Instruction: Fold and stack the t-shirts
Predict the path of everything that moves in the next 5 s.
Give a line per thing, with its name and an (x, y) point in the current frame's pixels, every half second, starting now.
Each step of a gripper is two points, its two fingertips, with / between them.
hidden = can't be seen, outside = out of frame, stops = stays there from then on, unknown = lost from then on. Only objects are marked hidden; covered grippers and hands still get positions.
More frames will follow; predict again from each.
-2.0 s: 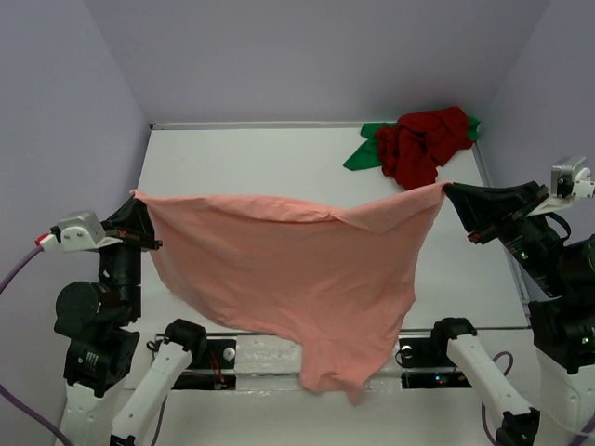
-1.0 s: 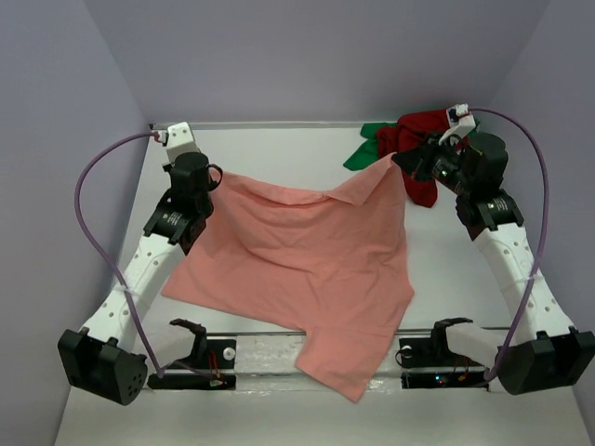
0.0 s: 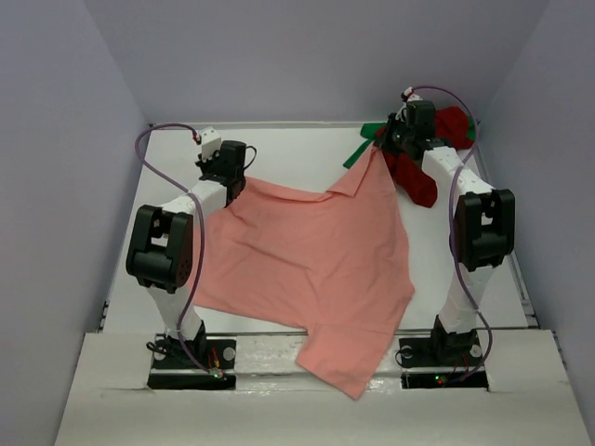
pink t-shirt: (303, 258) (298, 249) (297, 242) stops
robot's left gripper: (206, 175)/(206, 175) (193, 170)/(193, 170) (195, 162)/(195, 162) (196, 162)/(196, 162) (196, 163)/(196, 163) (196, 163)/(196, 163) (195, 165)/(195, 165) (193, 167)/(193, 167) (192, 169)/(192, 169) (192, 173)/(192, 173) (189, 175)/(189, 175)

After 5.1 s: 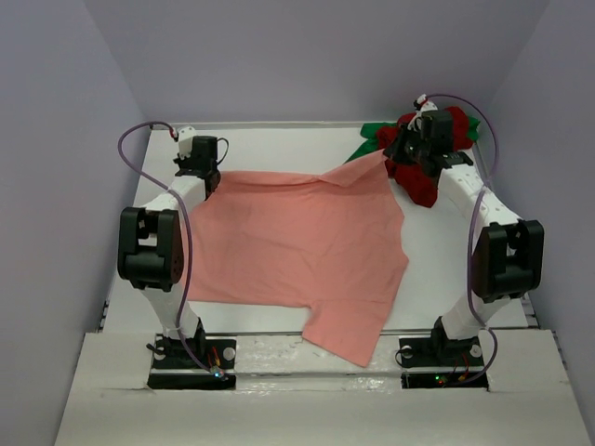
pink t-shirt: (297, 244) (297, 248) (296, 251) (296, 253) stops
robot's left gripper: (189, 177)/(189, 177) (191, 186)/(191, 186) (189, 184)/(189, 184) (188, 191)/(188, 191) (188, 201)/(188, 201) (190, 216)/(190, 216) (186, 216)/(186, 216) (180, 208)/(186, 206) (207, 181)/(207, 181) (237, 193)/(237, 193) (238, 190)/(238, 190)
robot's right gripper: (385, 150)/(385, 150) (388, 159)/(388, 159) (389, 166)/(389, 166) (387, 175)/(387, 175) (384, 194)/(384, 194) (386, 206)/(386, 206) (386, 218)/(386, 218) (376, 219)/(399, 225) (367, 194)/(387, 200) (363, 181)/(383, 187) (366, 183)/(387, 189)

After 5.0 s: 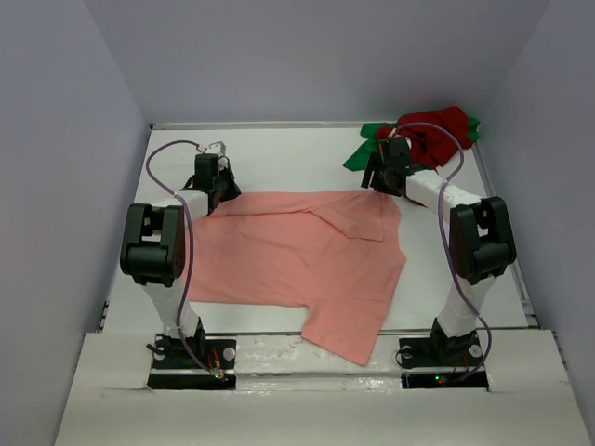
robot's left gripper: (238, 190)/(238, 190) (236, 191)/(236, 191) (233, 193)/(233, 193) (232, 190)/(232, 190) (232, 191)/(232, 191) (270, 188)/(270, 188) (304, 199)/(304, 199) (315, 203)/(315, 203) stops
robot's right gripper: (366, 183)/(386, 188) (377, 192)/(377, 193) (385, 192)/(385, 192) (389, 193)/(391, 194) (389, 197)/(411, 202) (364, 192)/(386, 194) (352, 233)/(370, 236) (340, 239)/(355, 242) (337, 237)/(351, 241) (339, 232)/(353, 236) (341, 228)/(354, 232)

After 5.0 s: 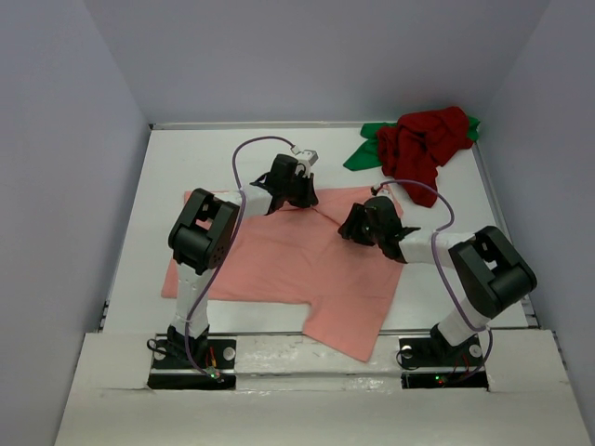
robot's left gripper: (317, 202)/(317, 202) (317, 203)/(317, 203) (318, 204)/(318, 204) (318, 204)/(318, 204) (318, 205)/(318, 205) (318, 205)/(318, 205) (319, 206)/(319, 206) (317, 204)/(317, 204) (307, 200)/(307, 200) stops
robot's right gripper: (341, 228)/(354, 232) (346, 224)/(353, 226) (346, 215)/(346, 215) (342, 194)/(342, 194) (334, 184)/(347, 187) (338, 180)/(353, 183) (332, 186)/(343, 189) (332, 193)/(342, 196) (337, 195)/(337, 195) (336, 192)/(336, 192) (332, 201)/(332, 201)

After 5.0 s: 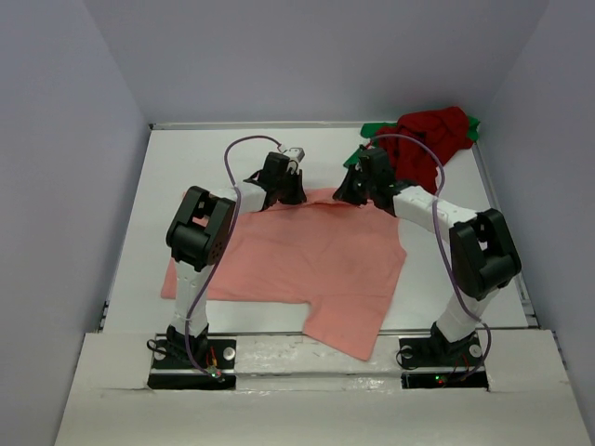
robot's right gripper: (334, 196)/(334, 196) (323, 236)/(329, 239) (330, 223)/(342, 227) (352, 211)/(365, 214) (369, 213)/(380, 217) (356, 209)/(365, 212) (357, 206)/(365, 209) (358, 198)/(365, 201) (357, 199)/(362, 201) (360, 203)/(360, 203) (367, 200)/(367, 200)

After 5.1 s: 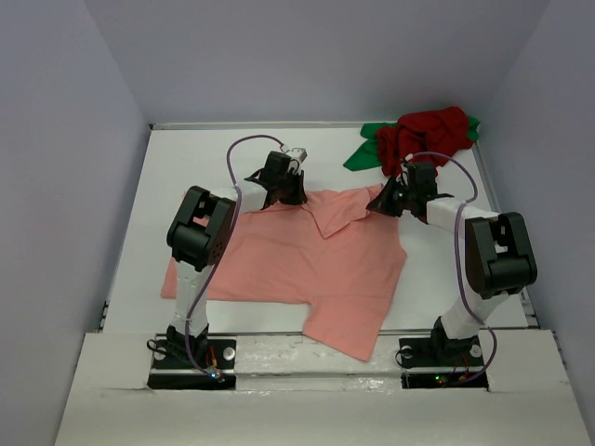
robot's left gripper: (305, 200)/(305, 200) (305, 200)/(305, 200) (305, 200)/(305, 200) (305, 200)/(305, 200) (306, 200)/(306, 200) (306, 200)/(306, 200) (306, 200)/(306, 200) (306, 200)/(306, 200) (303, 205)/(303, 205) (260, 187)/(260, 187) (223, 189)/(223, 189)
robot's right gripper: (367, 206)/(367, 206) (371, 217)/(371, 217) (373, 227)/(373, 227) (374, 227)/(374, 227) (378, 232)/(384, 235) (380, 206)/(385, 209) (365, 198)/(365, 198) (363, 193)/(363, 193) stops

